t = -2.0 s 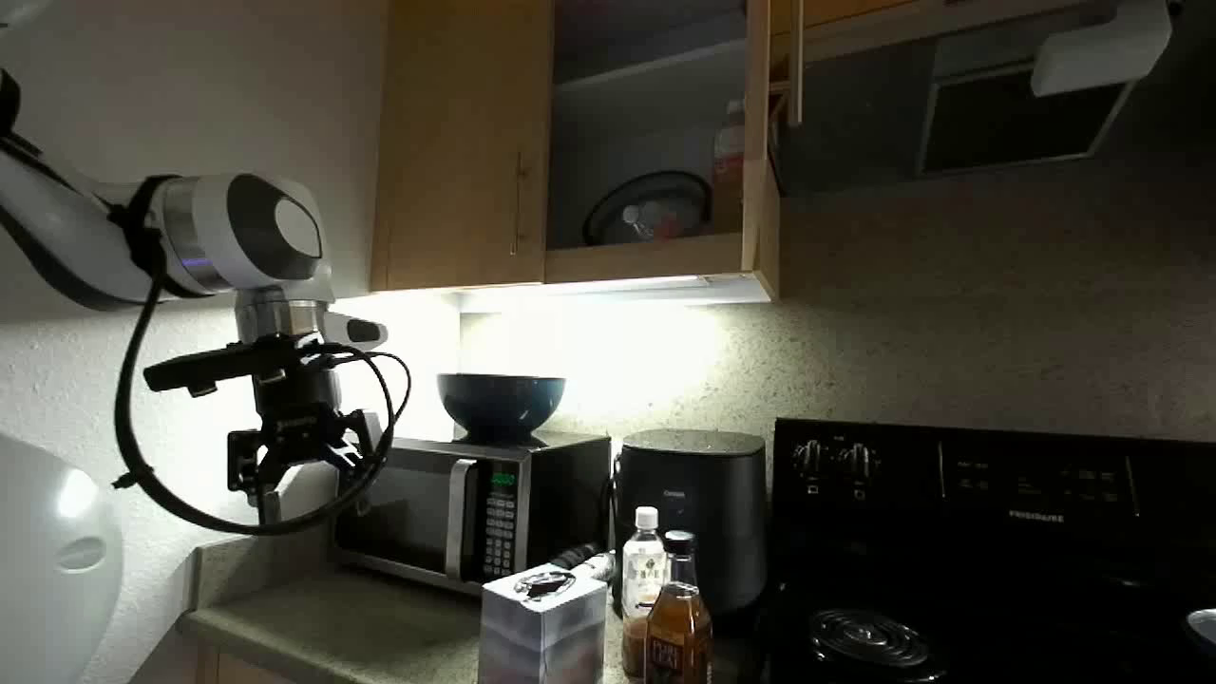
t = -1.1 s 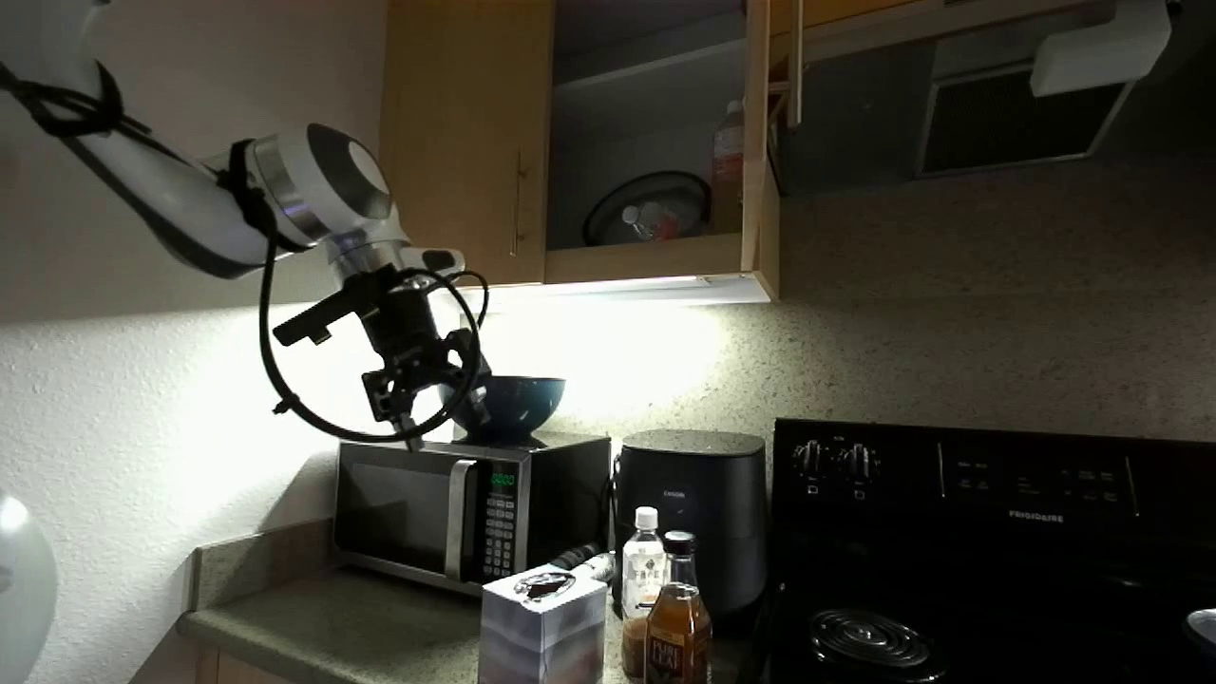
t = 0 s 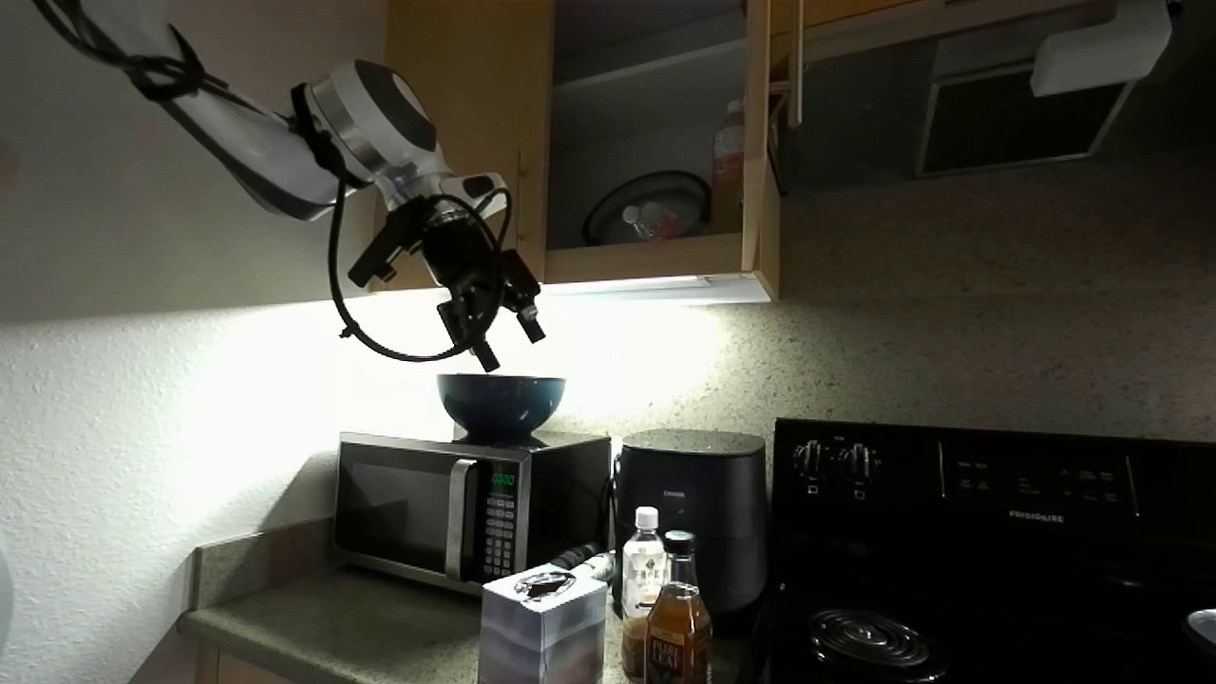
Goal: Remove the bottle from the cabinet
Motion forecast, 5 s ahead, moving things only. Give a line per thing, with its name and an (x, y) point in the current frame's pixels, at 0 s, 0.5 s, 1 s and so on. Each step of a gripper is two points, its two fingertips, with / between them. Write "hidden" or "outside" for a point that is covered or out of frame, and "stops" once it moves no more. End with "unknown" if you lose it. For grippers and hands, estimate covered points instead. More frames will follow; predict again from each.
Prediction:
gripper: (539, 340)/(499, 368) (602, 272)/(564, 306) (651, 237)/(617, 275) (657, 222)/(626, 257) (678, 185)/(653, 210) (682, 180)/(658, 202) (679, 161)/(655, 175) (658, 189)/(632, 188) (658, 203)/(632, 202) (661, 229)/(642, 229) (657, 232)/(649, 232)

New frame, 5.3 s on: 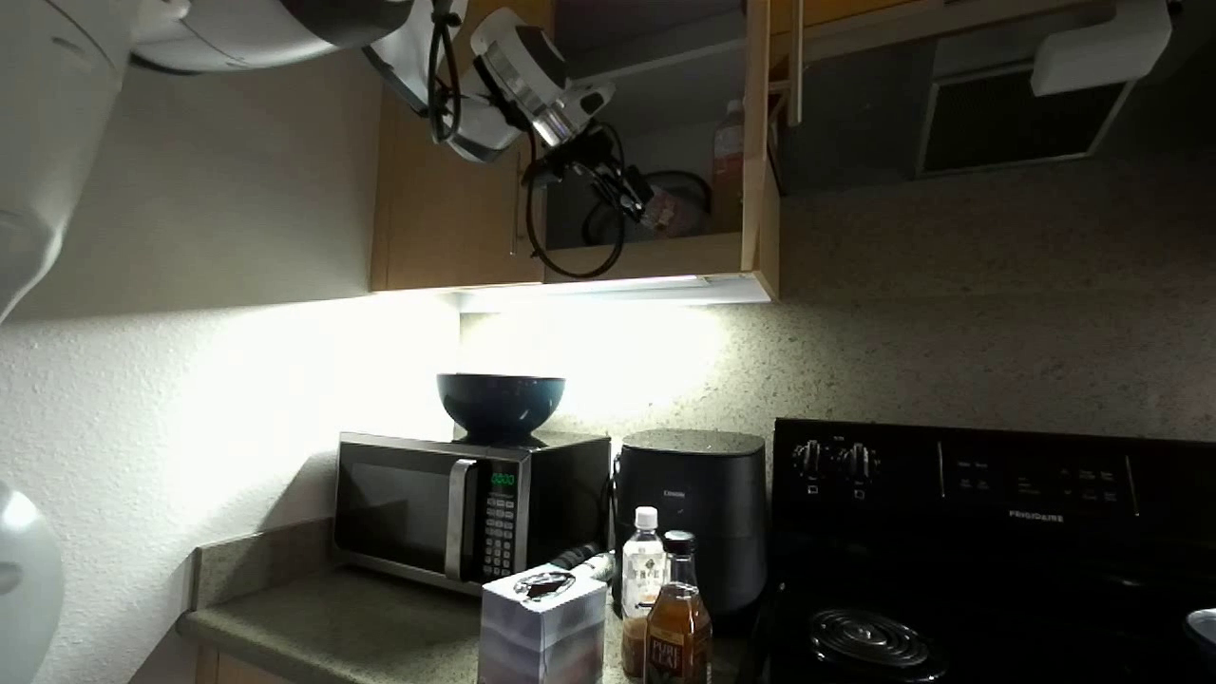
clear water bottle with red label: (663, 211) (629, 184) (625, 186) (563, 212) (512, 233) (475, 248) (434, 273) (394, 297) (343, 323) (342, 359) (340, 394)
gripper: (647, 220)/(643, 220) (595, 191)/(594, 191) (593, 193)/(592, 194) (554, 208)/(552, 209) (464, 231)/(462, 230) (451, 235)/(451, 234) (425, 251)/(424, 249) (365, 283)/(365, 282) (289, 292)/(290, 291) (282, 293)/(282, 292) (301, 357)/(301, 356)

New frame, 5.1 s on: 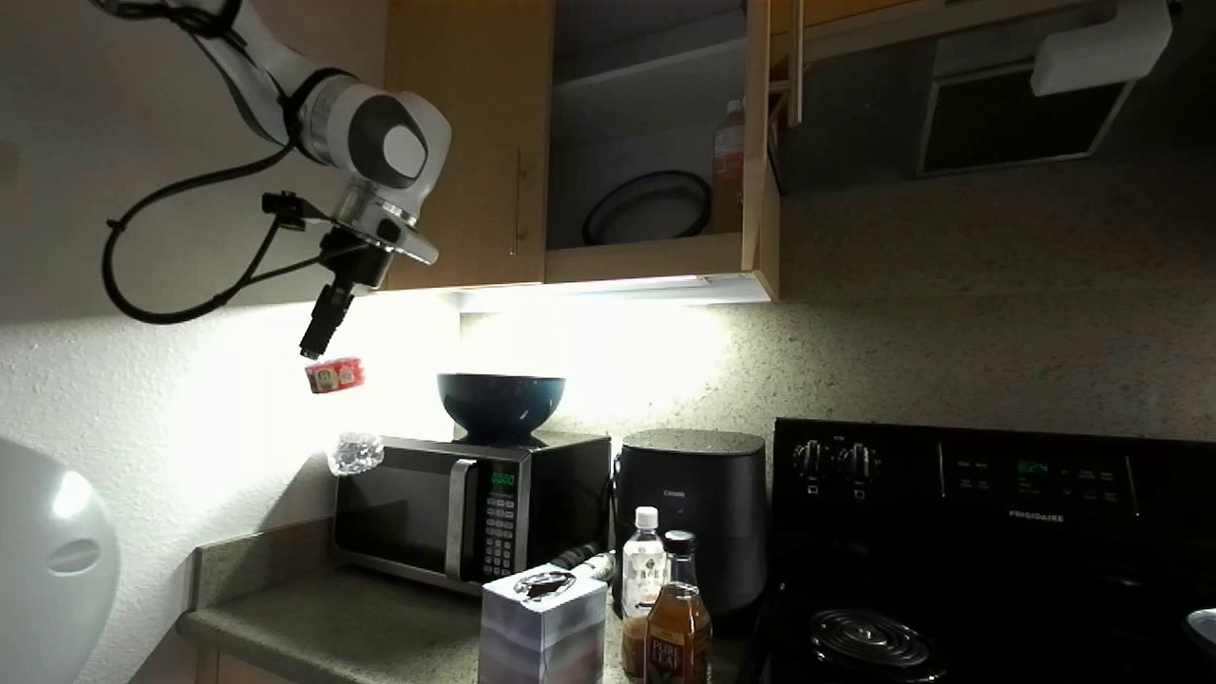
clear water bottle with red label: (340, 399) (348, 433) (356, 467) (380, 505) (415, 545) (446, 580) (451, 591) stops
gripper: (304, 367)/(304, 366) (322, 428)/(323, 427) (324, 446)/(325, 445) (333, 469)/(334, 468) (384, 532)/(385, 530) (422, 545)/(422, 544) (422, 558)/(423, 557) (423, 560)/(426, 556) (419, 562)/(431, 548) (422, 560)/(440, 540) (434, 544)/(451, 523)

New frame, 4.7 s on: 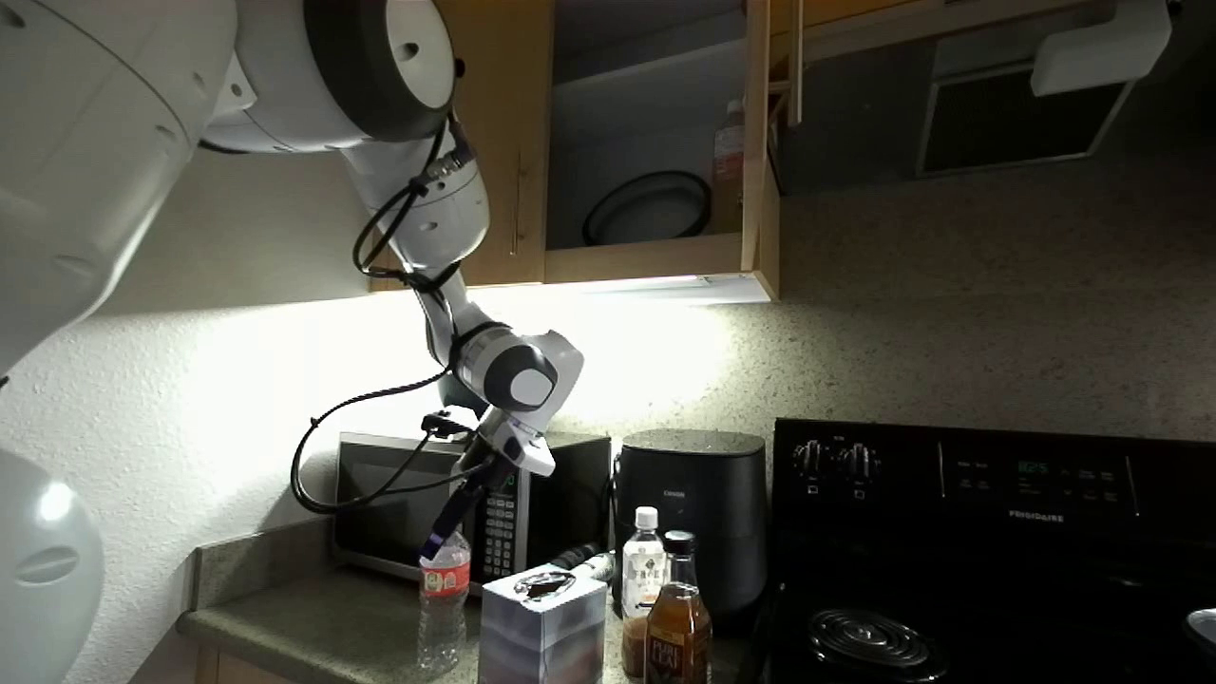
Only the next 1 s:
gripper: (427, 556)/(444, 535) (443, 521)/(459, 499) (448, 474)/(463, 451)

